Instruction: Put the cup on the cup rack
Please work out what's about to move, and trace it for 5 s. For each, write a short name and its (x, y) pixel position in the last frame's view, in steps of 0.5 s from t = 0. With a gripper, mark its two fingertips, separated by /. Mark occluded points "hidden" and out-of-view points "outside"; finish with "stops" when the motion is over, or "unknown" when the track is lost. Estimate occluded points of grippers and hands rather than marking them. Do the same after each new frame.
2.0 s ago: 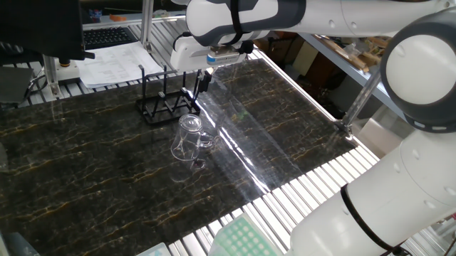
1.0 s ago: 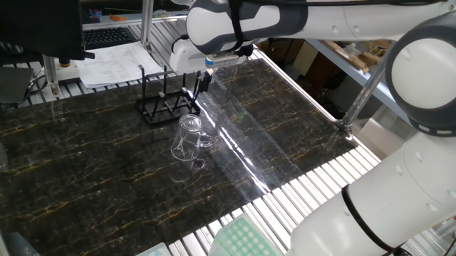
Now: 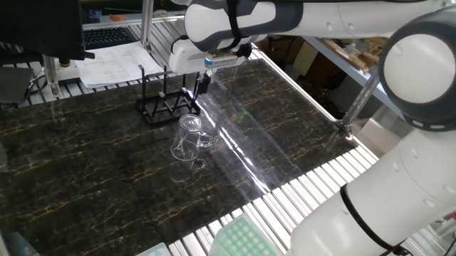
gripper: (201, 93)/(201, 93) (199, 98)/(199, 98) (197, 99)/(197, 99) (195, 101)/(195, 101) (195, 102)/(195, 102) (194, 104)/(194, 104) (194, 104)/(194, 104) (194, 104)/(194, 104) (194, 104)/(194, 104) (192, 106)/(192, 106) (190, 107)/(190, 107)

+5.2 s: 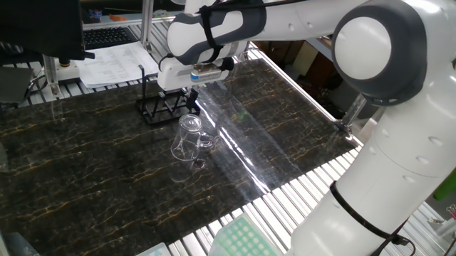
gripper: (189, 108)/(189, 108) (189, 110)/(189, 110) (189, 112)/(189, 112) (191, 116)/(191, 116) (191, 117)/(191, 117) (191, 117)/(191, 117) (191, 117)/(191, 117) (202, 115)/(178, 121) (201, 120)/(177, 126) (202, 120)/(178, 127) (202, 124)/(178, 131)

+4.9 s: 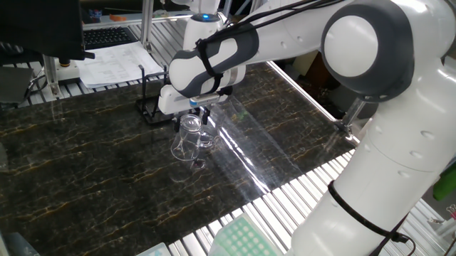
clear glass mug: (190, 138) (190, 138) (190, 138) (190, 138) (190, 138) (190, 138) (190, 138) (191, 137) (192, 133) (194, 123) (195, 110)
gripper: (202, 124)/(178, 131) (202, 126)/(178, 133) (202, 127)/(178, 134) (201, 127)/(178, 134) (201, 127)/(178, 134) (201, 127)/(178, 134) (201, 127)/(178, 134) (200, 127)/(180, 134) (202, 122)/(181, 128) (205, 111)/(184, 116) (206, 99)/(184, 103)

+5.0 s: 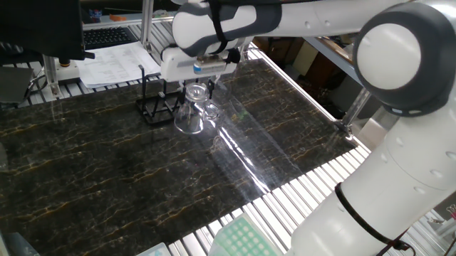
clear glass mug: (195, 110) (195, 105) (197, 97) (198, 97) (199, 95) (198, 94) (196, 90) (195, 85) (194, 84) (192, 83) (188, 84)
gripper: (206, 99)/(184, 103) (207, 94)/(184, 98) (210, 87)/(187, 91) (210, 85)/(188, 88) (211, 85)/(188, 88) (211, 85)/(188, 88) (209, 80)/(187, 83) (207, 75)/(184, 78) (205, 74)/(183, 76) (203, 74)/(181, 76) (201, 75)/(179, 76)

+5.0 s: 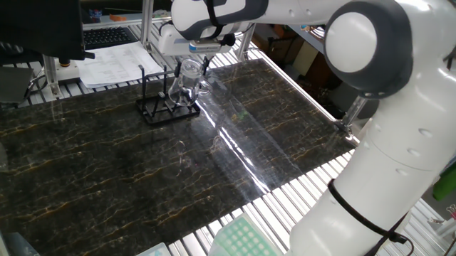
clear glass mug: (188, 84) (186, 85) (185, 87) (185, 88) (185, 90) (185, 92) (184, 94) (183, 96) (183, 99) stops
gripper: (200, 74)/(179, 76) (198, 75)/(177, 77) (196, 78)/(175, 80) (196, 79)/(175, 81) (196, 81)/(176, 83) (194, 84)/(174, 87) (194, 85)/(174, 87) (194, 87)/(174, 90) (193, 90)/(173, 93) stops

